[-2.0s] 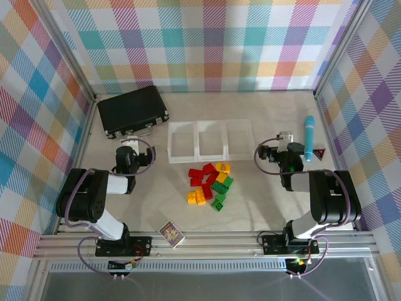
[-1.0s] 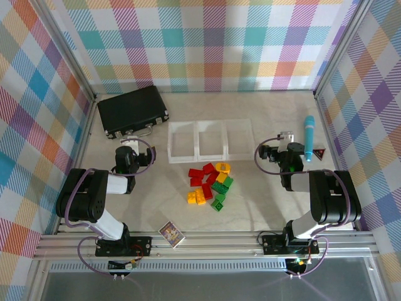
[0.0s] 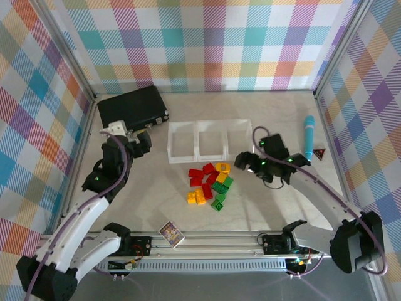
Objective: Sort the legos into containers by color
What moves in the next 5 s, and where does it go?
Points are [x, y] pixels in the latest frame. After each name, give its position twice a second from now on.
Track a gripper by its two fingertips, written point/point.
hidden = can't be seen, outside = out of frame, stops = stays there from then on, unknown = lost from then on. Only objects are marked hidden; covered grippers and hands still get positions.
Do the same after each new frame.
robot's left gripper: [118, 140]/[142, 133] [128, 160]/[151, 154] [132, 163]/[154, 158] [132, 165]/[154, 160] [134, 165]/[155, 160] stops
robot's right gripper: [239, 164]/[256, 172] [224, 182]/[243, 186] [215, 194]/[235, 194] [214, 194]/[233, 197] [215, 191]/[231, 196] [215, 194]/[229, 198] [216, 196]/[229, 200] [225, 199]/[237, 202] [224, 198]/[235, 199] [227, 200]/[235, 200] [228, 197]/[236, 197]

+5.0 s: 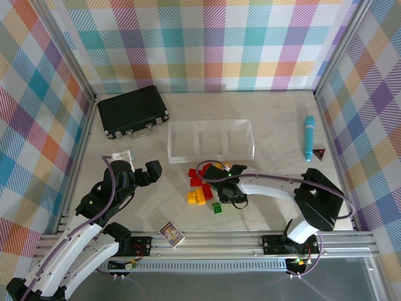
robot's right gripper: [228, 198]/[236, 197] [237, 164]/[245, 165] [236, 139]/[243, 139] [234, 137]/[240, 137] [229, 135]/[242, 135] [230, 132]/[247, 132] [216, 181]/[232, 177] [214, 208]/[232, 203] [208, 213]/[225, 207] [211, 209]/[220, 205] [217, 206]/[223, 203]

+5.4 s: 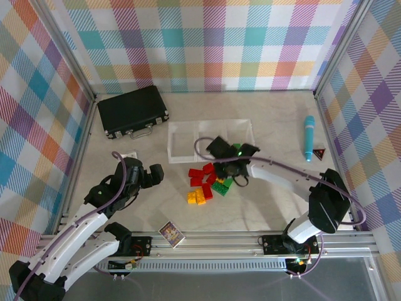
small yellow brick: [192, 198] [192, 198] [192, 198] [192, 198] [192, 198] [192, 198] [192, 198] [192, 199] [185, 186] [180, 162] [180, 136]
robot's left gripper: [136, 174]/[158, 169] [139, 176]/[161, 170] [144, 176]/[167, 170] [143, 176]/[165, 169] [158, 184]/[181, 184] [178, 189]/[201, 190] [178, 192]/[195, 191] [181, 196]/[192, 195] [180, 194]/[187, 193] [172, 153]/[179, 152] [174, 136]/[181, 135]
robot's right gripper: [222, 172]/[229, 170] [232, 134]/[238, 133] [230, 134]/[237, 134] [226, 129]/[236, 128] [233, 134]/[248, 133] [247, 164]/[266, 164] [245, 165]/[264, 165] [245, 165]/[264, 166] [246, 165]/[265, 166] stops

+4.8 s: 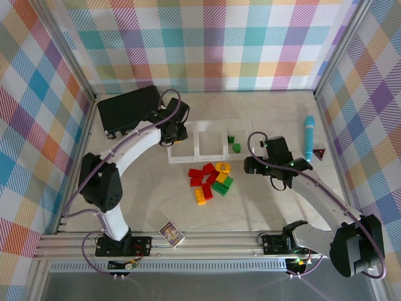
small yellow brick: [178, 137] [184, 134] [187, 150] stops
small green brick: [228, 182] [228, 182] [228, 182] [228, 182] [228, 182] [228, 182] hidden hidden hidden [238, 175] [239, 175]
long green brick: [220, 188] [220, 188] [220, 188] [220, 188] [220, 188] [220, 188] [222, 188] [229, 185] [231, 185] stops
robot's left gripper: [172, 136]/[179, 134] [179, 132]/[186, 131] [175, 130]/[192, 128] [160, 163]/[181, 163] [145, 173]/[165, 174] [142, 174]/[163, 175] [131, 176]/[152, 174] [127, 178]/[149, 175] [128, 178]/[149, 175] [130, 178]/[151, 175] [135, 178]/[156, 176]
robot's right gripper: [249, 164]/[268, 165] [248, 165]/[267, 166] [246, 165]/[265, 168] [242, 175]/[258, 180] [227, 177]/[244, 183] [222, 182]/[239, 185] [223, 186]/[240, 187] [234, 181]/[249, 182] [244, 173]/[258, 176] [231, 171]/[247, 172] [232, 174]/[246, 174]

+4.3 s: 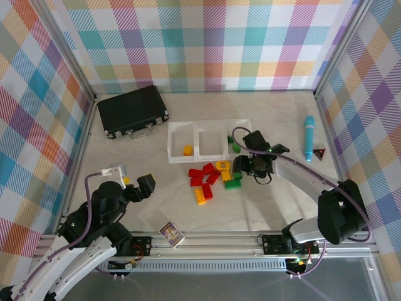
small green brick: [237, 175] [238, 175] [239, 175] [240, 175] [238, 149] [236, 129] [235, 136] hidden hidden hidden [241, 138]
robot's left gripper: [129, 178]/[150, 175] [134, 178]/[155, 176] [136, 178]/[157, 177] [136, 178]/[157, 177] [140, 177]/[161, 175] [142, 176]/[164, 175] [146, 179]/[167, 179] [150, 180]/[171, 182] [150, 182]/[172, 184] stops
robot's right gripper: [237, 169]/[252, 172] [232, 174]/[247, 175] [232, 174]/[244, 173] [236, 173]/[243, 173] [235, 143]/[242, 144] [232, 128]/[239, 128] [230, 130]/[241, 130] [233, 136]/[247, 136] [228, 175]/[245, 174] [226, 184]/[245, 181] [224, 187]/[243, 184]

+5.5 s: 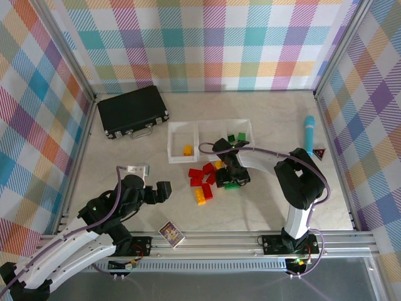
long green brick: [232, 184] [234, 185] [239, 164] [239, 136] [237, 129] [236, 130] stops
robot's left gripper: [147, 183]/[168, 184] [146, 183]/[168, 183] [147, 184]/[169, 183] [154, 180]/[176, 180] [163, 180]/[184, 180] [173, 187]/[195, 187] [174, 193]/[195, 191] [177, 194]/[197, 193] [180, 193]/[199, 192] [182, 195]/[201, 194] [192, 193]/[211, 193]
robot's right gripper: [222, 186]/[240, 182] [225, 184]/[238, 182] [231, 172]/[245, 170] [231, 127]/[244, 126] [230, 125]/[245, 123] [230, 126]/[248, 125] [242, 151]/[261, 152] [245, 164]/[264, 167] [248, 170]/[267, 172] [249, 172]/[268, 175] [249, 173]/[268, 176]

